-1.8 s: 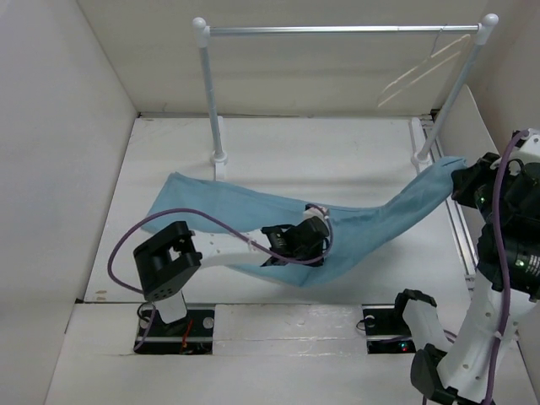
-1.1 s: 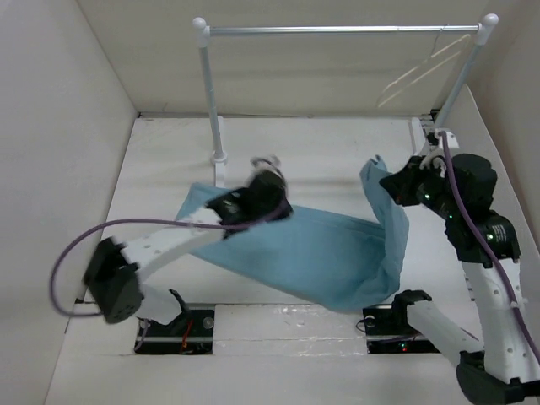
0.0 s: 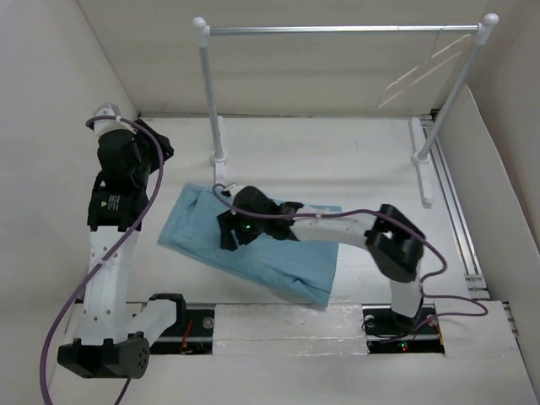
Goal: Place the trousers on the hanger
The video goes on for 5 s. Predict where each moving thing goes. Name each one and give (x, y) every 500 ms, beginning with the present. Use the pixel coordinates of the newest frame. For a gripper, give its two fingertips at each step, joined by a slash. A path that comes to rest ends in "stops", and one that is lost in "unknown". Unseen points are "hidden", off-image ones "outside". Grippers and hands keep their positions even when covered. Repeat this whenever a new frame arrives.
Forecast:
light blue trousers: (253, 242) (253, 242) (233, 242) stops
cream plastic hanger: (424, 69) (424, 69) (424, 69) (424, 69) (424, 69) (424, 69) (422, 68) (431, 50) (427, 51) (410, 74) (363, 143)
robot's left gripper: (153, 148)/(168, 138) (226, 204)/(237, 199) (185, 216)/(193, 205) (262, 161)/(264, 160) (304, 231)/(320, 236) (299, 236)/(315, 239) (299, 236)/(315, 239) (298, 236)/(314, 239) (297, 232)/(314, 235) (300, 208)/(320, 212) (319, 162)/(344, 165)
robot's right gripper: (222, 243)/(235, 236) (298, 264)/(298, 264) (320, 284)/(320, 284) (344, 140)/(344, 140) (418, 65)/(435, 76) (404, 66)/(411, 79) (387, 74)/(390, 85) (381, 75)/(381, 77) (378, 82)/(378, 83) (365, 109)/(366, 110) (334, 181)/(336, 182)

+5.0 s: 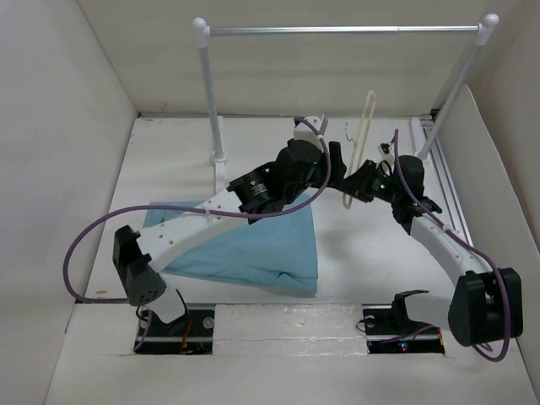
light blue trousers: (233, 242) (233, 242) (233, 242) (233, 242) (233, 242) (233, 242) (233, 242) (233, 242) (237, 245) (256, 241) (271, 235)
cream plastic hanger: (359, 149) (345, 167) (333, 180) (320, 196) (313, 232) (315, 253) (315, 253) (314, 253) (307, 245) (305, 245) (298, 246)
robot's left gripper: (321, 164)/(344, 167) (330, 171)/(351, 174) (332, 175)/(338, 175) (315, 194)/(318, 194) (311, 228)/(313, 228) (312, 244)/(314, 243) (311, 246)/(314, 245) (311, 246)/(313, 245) (304, 240)/(306, 239) (303, 241)/(306, 240) (296, 240)/(299, 239)
robot's right gripper: (334, 185)/(335, 185) (324, 206)/(325, 207) (314, 216)/(315, 217) (322, 222)/(331, 224) (330, 233)/(330, 233) (323, 235)/(323, 235) (310, 235)/(314, 234) (307, 237)/(313, 236) (315, 243)/(315, 243) (336, 235)/(336, 235) (347, 217)/(347, 217)

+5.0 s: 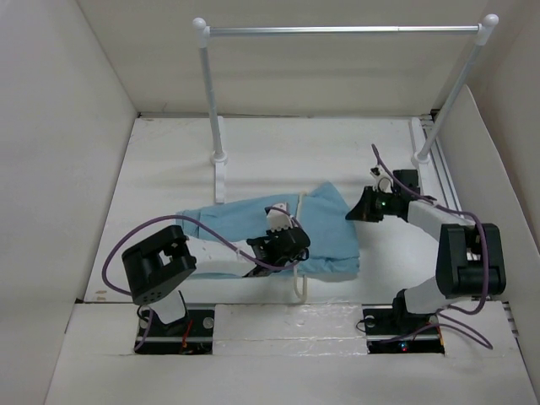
light blue trousers: (270, 235) (280, 235) (281, 235) (283, 235) (283, 226) (283, 201) (282, 200) (277, 177) (282, 177) (312, 142) (390, 119)
cream plastic hanger: (299, 246) (282, 242) (276, 243) (274, 243) (277, 215) (280, 187) (284, 186) (275, 169) (282, 166) (326, 125) (382, 91)
robot's left gripper: (296, 240)/(299, 239) (277, 237)/(280, 236) (271, 235)/(274, 235) (272, 231)/(275, 231) (276, 202)/(279, 202) (280, 170)/(284, 169) (285, 174)/(288, 174) (275, 165)/(279, 165) (278, 140)/(298, 137) (252, 128)/(273, 124) (247, 162)/(267, 161)
robot's right gripper: (347, 217)/(347, 217) (361, 226)/(361, 226) (361, 228)/(361, 228) (362, 230)/(362, 230) (359, 202)/(374, 203) (300, 216)/(311, 205) (254, 222)/(265, 218) (251, 213)/(253, 214) (258, 203)/(260, 204) (294, 157)/(295, 159) (351, 103)/(352, 106)

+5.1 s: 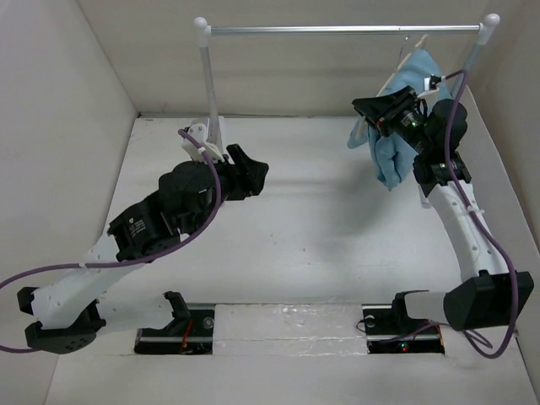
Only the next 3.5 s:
light blue trousers: (403, 116) (383, 105) (408, 97) (414, 100) (429, 107) (422, 114) (424, 105) (430, 111)
cream plastic hanger: (391, 86) (393, 80) (416, 69) (424, 75) (442, 76) (445, 79) (464, 83) (464, 80)
robot's left gripper: (246, 166)/(266, 165) (253, 188)/(272, 188) (264, 190)/(283, 190) (271, 191)/(290, 192) (273, 192)/(294, 193) (259, 161)/(291, 159) (180, 162)/(211, 149) (192, 221)/(219, 212)
robot's right gripper: (354, 101)/(355, 103) (368, 90)/(368, 93) (390, 74)/(389, 77) (404, 74)/(403, 77) (421, 74)/(419, 84) (464, 66)/(471, 82) (416, 104)/(437, 94) (371, 210)/(394, 198)

